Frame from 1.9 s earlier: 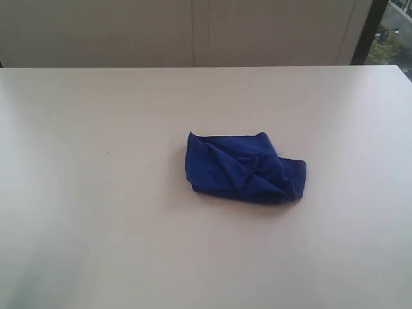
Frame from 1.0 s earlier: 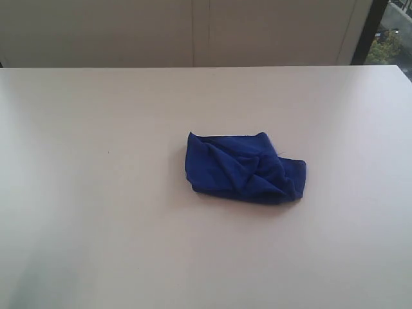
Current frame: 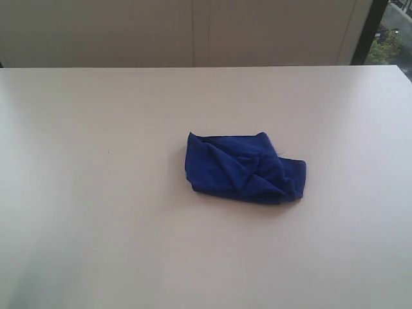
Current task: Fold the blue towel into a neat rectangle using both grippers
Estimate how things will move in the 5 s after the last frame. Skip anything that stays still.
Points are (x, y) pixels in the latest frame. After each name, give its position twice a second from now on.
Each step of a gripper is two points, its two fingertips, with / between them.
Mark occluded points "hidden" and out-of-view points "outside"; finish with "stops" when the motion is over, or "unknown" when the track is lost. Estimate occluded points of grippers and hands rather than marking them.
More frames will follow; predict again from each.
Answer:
robot's left gripper: outside outside outside outside outside outside outside outside outside outside (9, 135)/(11, 135)
robot's right gripper: outside outside (291, 126)/(291, 126) (249, 152)/(260, 153) (248, 162)/(261, 163) (254, 148)/(254, 149) (252, 147)/(252, 147) (251, 147)/(252, 147) (251, 145)/(252, 145) (242, 143)/(243, 143) (261, 143)/(262, 143)

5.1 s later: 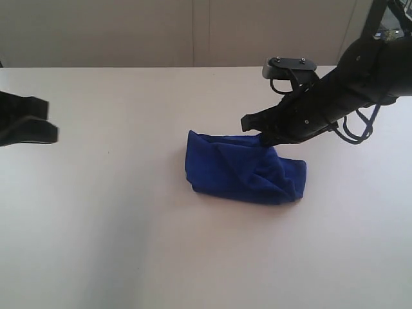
blue towel: (242, 169) (242, 169) (242, 169) (242, 169) (239, 168) (222, 164) (206, 159) (209, 179) (206, 235) (210, 223) (209, 209)
robot's left gripper: (50, 136)/(52, 136) (175, 171)/(177, 170) (178, 184)/(201, 175) (183, 186)/(199, 178) (194, 176)/(196, 175) (158, 140)/(161, 141) (52, 84)/(55, 86) outside outside (14, 128)/(17, 130) (50, 123)/(53, 123)
robot's right gripper: (261, 143)/(262, 143) (261, 143)/(262, 143) (261, 143)/(262, 143) (261, 143)/(262, 143) (261, 143)/(262, 143) (287, 120)/(287, 119) (371, 62)/(372, 61) outside outside outside (364, 121)/(364, 120)

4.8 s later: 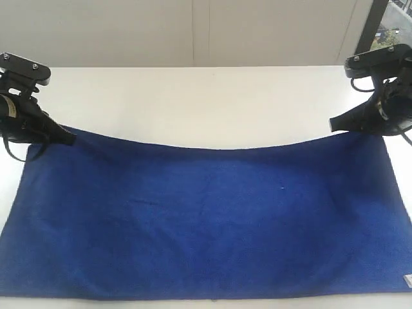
blue towel: (207, 219) (211, 194) (210, 182) (208, 180) (206, 178) stops
robot's left gripper: (48, 129)/(51, 129) (63, 116)/(65, 117) (69, 113)/(71, 113) (61, 119)/(64, 120) (32, 106)/(58, 110) (11, 100)/(38, 102) (49, 105)/(51, 105) (72, 122)/(74, 122) (74, 123)/(76, 124) (73, 124)/(75, 124) (22, 76)/(24, 76)
robot's right gripper: (376, 124)/(377, 124) (367, 118)/(368, 118) (358, 115)/(358, 115) (350, 108)/(350, 108) (351, 106)/(373, 103) (360, 100)/(378, 99) (349, 107)/(349, 107) (337, 110)/(337, 109) (333, 117)/(333, 117) (347, 121)/(347, 121) (390, 59)/(390, 59)

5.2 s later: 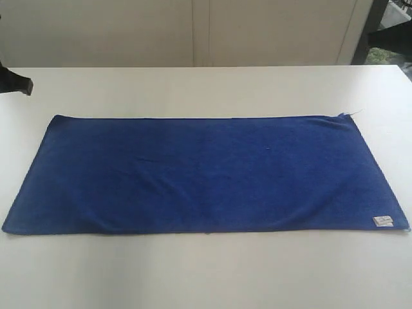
blue towel: (205, 175) (205, 175) (205, 175) (205, 175) (205, 175) (205, 175) (205, 175) (216, 175) (237, 175) (251, 172) (253, 170)
robot's right gripper: (407, 64)/(407, 64) outside outside (410, 134)/(411, 134) (364, 152)/(375, 153) (359, 159)/(377, 159) (358, 162)/(375, 162) (365, 163)/(366, 163) outside outside (383, 77)/(385, 77)

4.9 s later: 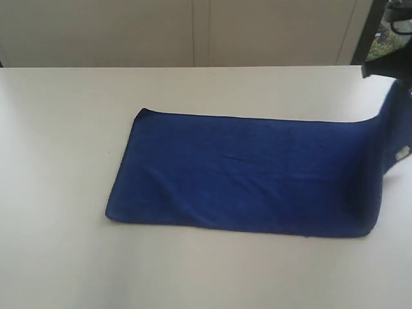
blue towel: (261, 171) (221, 166) (205, 171) (197, 173) (194, 172) (194, 172) (194, 172) (217, 170) (235, 177) (248, 190) (251, 192)
robot's right gripper: (405, 90)/(406, 89) (256, 53)/(257, 53) (140, 149)/(141, 149) (141, 136)/(141, 135) (122, 148)/(130, 143) (189, 102)/(193, 100) (249, 127)/(249, 127) (290, 140)/(290, 140) (319, 177)/(319, 177) (327, 173)/(327, 173) (184, 138)/(184, 138)

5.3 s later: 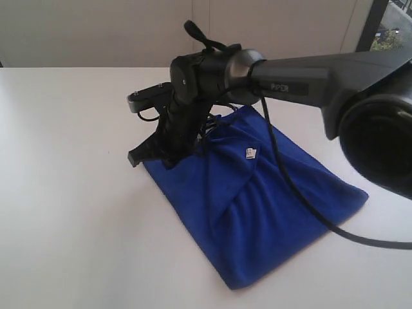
blue towel: (251, 192) (246, 190) (238, 175) (238, 169) stops
robot's right gripper: (165, 165)/(165, 165) (159, 166)/(159, 165) (172, 132)/(172, 132) (180, 121)/(180, 121) (232, 86)/(232, 86) (272, 124)/(272, 124) (275, 103)/(282, 104) (269, 108)/(280, 110) (264, 112)/(274, 113) (266, 112)/(268, 112) (270, 104)/(270, 104)

